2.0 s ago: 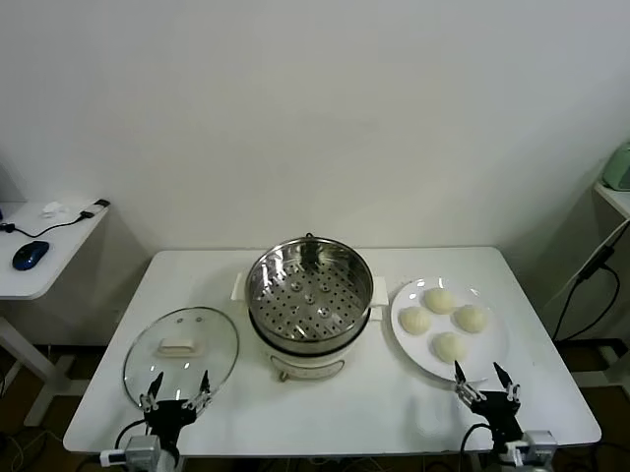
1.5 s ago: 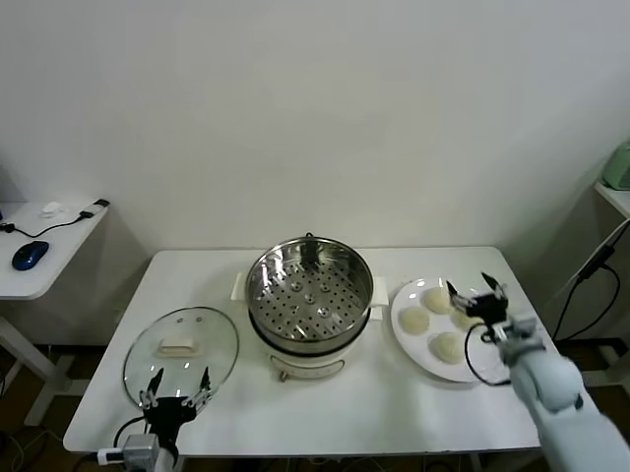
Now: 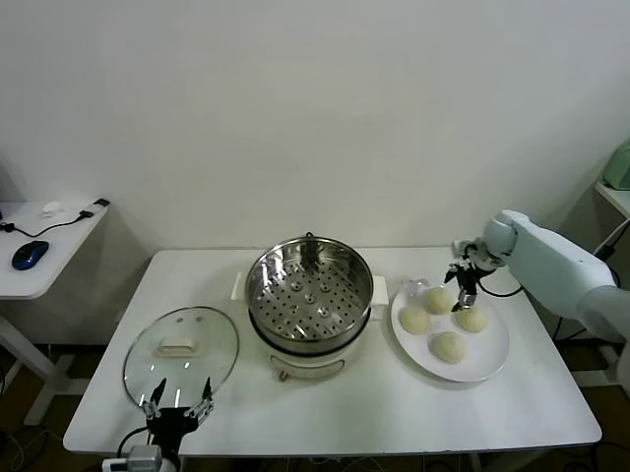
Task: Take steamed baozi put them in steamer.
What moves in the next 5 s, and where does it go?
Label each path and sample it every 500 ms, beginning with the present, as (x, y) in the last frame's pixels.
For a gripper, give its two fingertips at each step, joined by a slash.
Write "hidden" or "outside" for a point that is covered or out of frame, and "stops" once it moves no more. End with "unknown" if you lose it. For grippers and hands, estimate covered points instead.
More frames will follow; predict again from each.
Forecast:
white baozi: (439, 300) (437, 300) (427, 286) (380, 236) (321, 259) (314, 274) stops
robot's right gripper: (445, 284)/(450, 313) (441, 289)/(445, 314) (438, 274)/(441, 294) (344, 221)/(361, 241) (310, 255)/(336, 264) (302, 268)/(329, 276) (298, 253)/(332, 265) (394, 230)/(418, 259) (430, 287)/(439, 320) (423, 303)/(425, 334) (418, 305)/(418, 329)

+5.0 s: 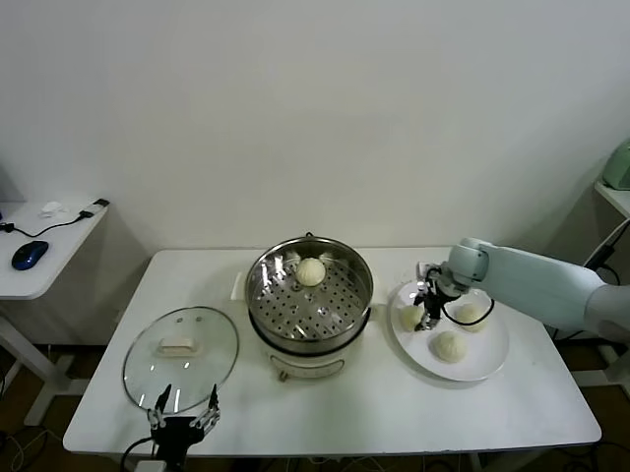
white baozi: (413, 318) (405, 256) (364, 270) (323, 284) (282, 298) stops
white baozi: (449, 346) (449, 346) (449, 346) (449, 346) (449, 346) (449, 346) (449, 346) (449, 346) (444, 335) (418, 278) (359, 274)
robot's right gripper: (418, 305)/(418, 329) (396, 234)/(398, 260) (309, 260)/(309, 289) (292, 283)/(291, 310) (289, 272)/(289, 306) (399, 253)/(410, 287) (456, 309)/(466, 344) (456, 327)/(461, 360) (449, 334)/(454, 362) (433, 279)/(441, 306) (329, 260)/(356, 281)

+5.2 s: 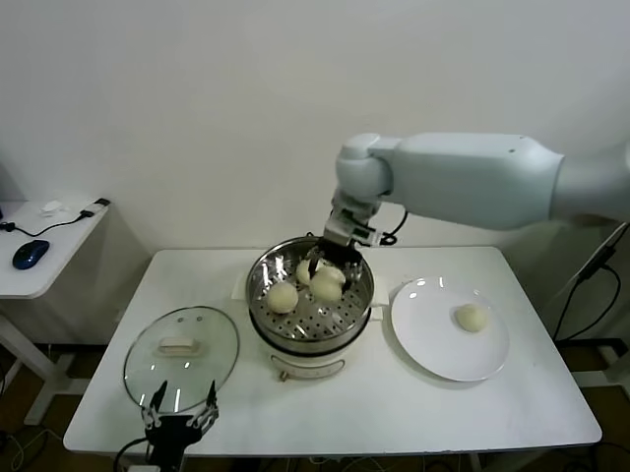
white baozi: (326, 286) (317, 304) (308, 323) stops
white baozi: (471, 318) (471, 318) (471, 318) (471, 318) (471, 318) (471, 318) (463, 299) (453, 276) (356, 236) (335, 284) (341, 299)
robot's right gripper: (312, 285)/(342, 300) (296, 326)/(327, 334) (292, 308)/(331, 319) (409, 232)/(436, 261) (485, 275)/(499, 307) (478, 298)/(486, 329) (473, 305)/(479, 331) (451, 262)/(457, 287) (360, 226)/(365, 254) (341, 273)/(345, 301) (344, 284)/(348, 314)

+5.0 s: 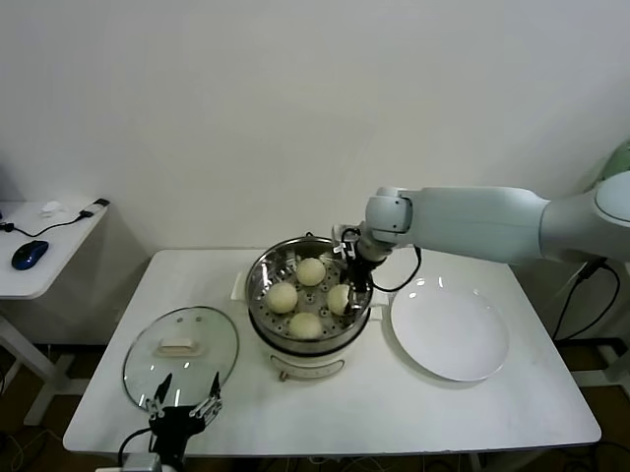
glass lid with white handle: (181, 360) (181, 360) (181, 360) (181, 360) (181, 360) (181, 360) (181, 360) (181, 360) (181, 360) (170, 354) (160, 312)
robot's left gripper: (170, 376)/(216, 374) (168, 376)/(215, 374) (163, 368)/(209, 365) (154, 352)/(200, 352) (123, 335)/(171, 340) (137, 344)/(166, 361) (151, 341)/(168, 359) (162, 326)/(175, 345) (167, 330)/(173, 341) (166, 333)/(167, 335) (125, 290)/(127, 292)
robot's right gripper: (344, 284)/(348, 314) (330, 249)/(333, 282) (371, 166)/(352, 193) (453, 198)/(420, 211) (491, 299)/(456, 301) (493, 336)/(456, 334) (498, 342)/(460, 339) (501, 345)/(463, 343) (503, 345)/(465, 343) (504, 338)/(465, 335) (505, 333)/(466, 332)

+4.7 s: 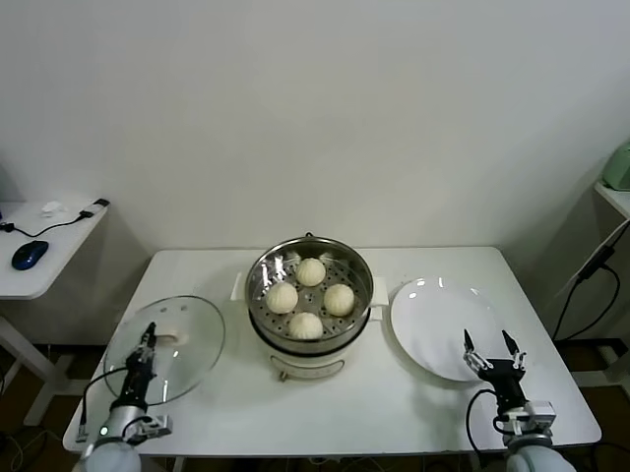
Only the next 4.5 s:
glass lid with white handle: (164, 350) (158, 293) (229, 277) (283, 281) (313, 286) (308, 289) stops
robot's left gripper: (156, 327)/(157, 329) (129, 268)/(130, 270) (218, 246)/(219, 249) (292, 252)/(293, 255) (301, 253)/(302, 256) (293, 259)/(294, 261) (296, 254)/(298, 264) (295, 252)/(308, 279) (203, 256)/(244, 276) (160, 305)/(201, 309)
robot's right gripper: (506, 335)/(467, 333) (502, 334)/(463, 333) (502, 329)/(463, 329) (506, 330)/(466, 328) (512, 334)/(472, 331) (511, 334)/(471, 331) (507, 332)/(468, 328) (503, 332)/(464, 329) (497, 337)/(458, 335) (490, 337)/(452, 336)

